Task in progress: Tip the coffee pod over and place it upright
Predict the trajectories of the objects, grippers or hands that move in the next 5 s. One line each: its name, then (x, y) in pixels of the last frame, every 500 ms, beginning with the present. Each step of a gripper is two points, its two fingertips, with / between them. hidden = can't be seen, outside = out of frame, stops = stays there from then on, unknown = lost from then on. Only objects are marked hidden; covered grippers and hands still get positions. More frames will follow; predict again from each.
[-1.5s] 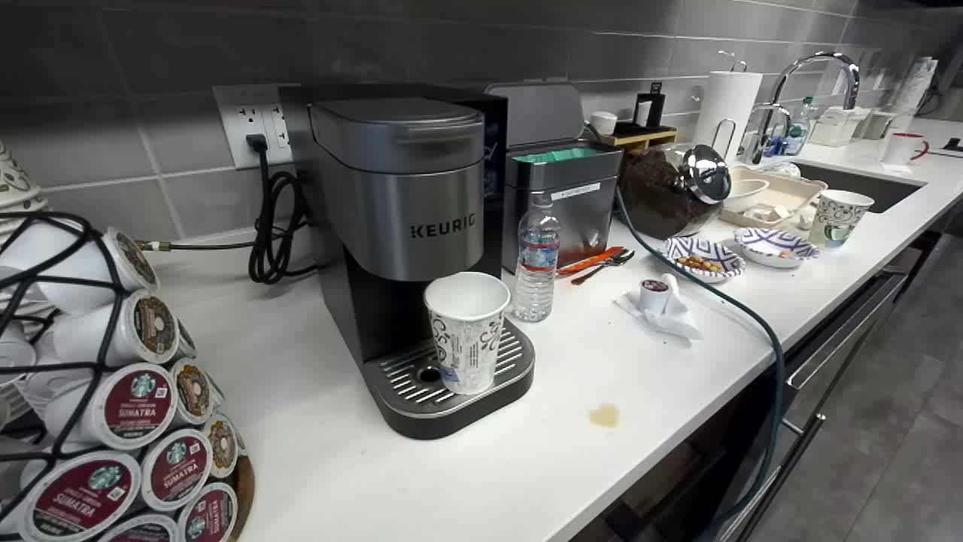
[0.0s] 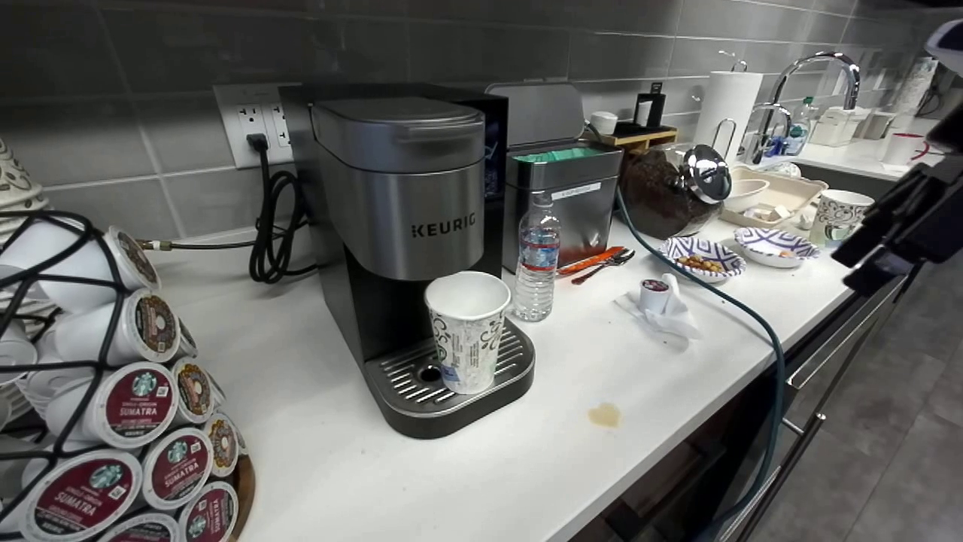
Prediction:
white coffee pod with dark red lid: (655, 297) (655, 297) (655, 297) (655, 297) (655, 297) (655, 298) (651, 296) (639, 290) (628, 292) (633, 296) (636, 298)
gripper: (836, 262)/(850, 289) (763, 258)/(761, 292) (732, 264)/(719, 297) (678, 265)/(654, 291) (669, 267)/(642, 290) (674, 270)/(646, 291) (661, 281)/(644, 292) (646, 268)/(644, 269) (637, 260)/(630, 265) (657, 260)/(636, 277) (659, 272)/(640, 286)

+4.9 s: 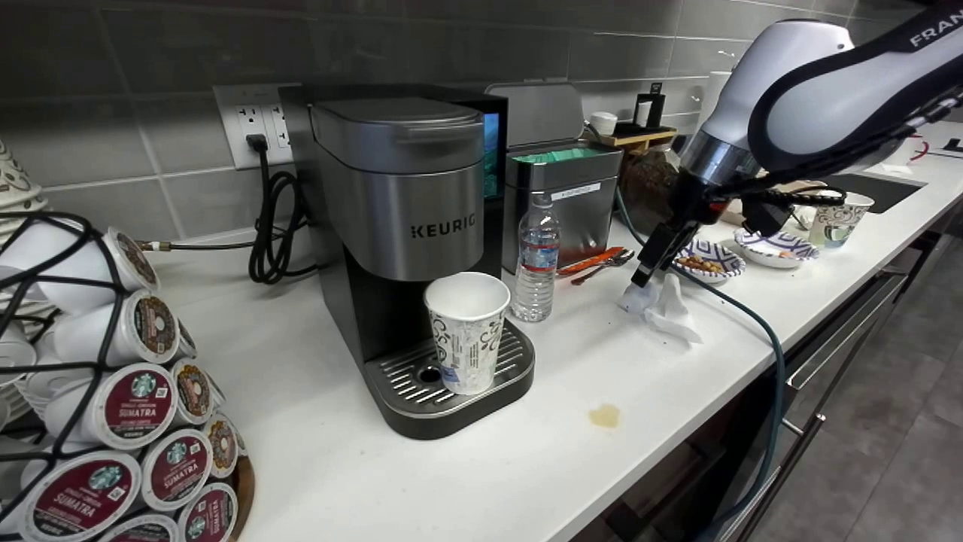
white coffee pod with dark red lid: (636, 298) (635, 298) (635, 298) (639, 294) (633, 259) (667, 236) (661, 231) (653, 249) (647, 263) (647, 292) (645, 297)
gripper: (660, 266)/(639, 282) (659, 281)/(643, 289) (647, 280)/(639, 283) (641, 279)/(640, 279) (635, 241)/(634, 242) (676, 235)/(675, 237) (661, 198)/(660, 200) (654, 246)/(654, 248) (643, 249)/(643, 252) (644, 281)/(644, 283) (643, 286)/(641, 305)

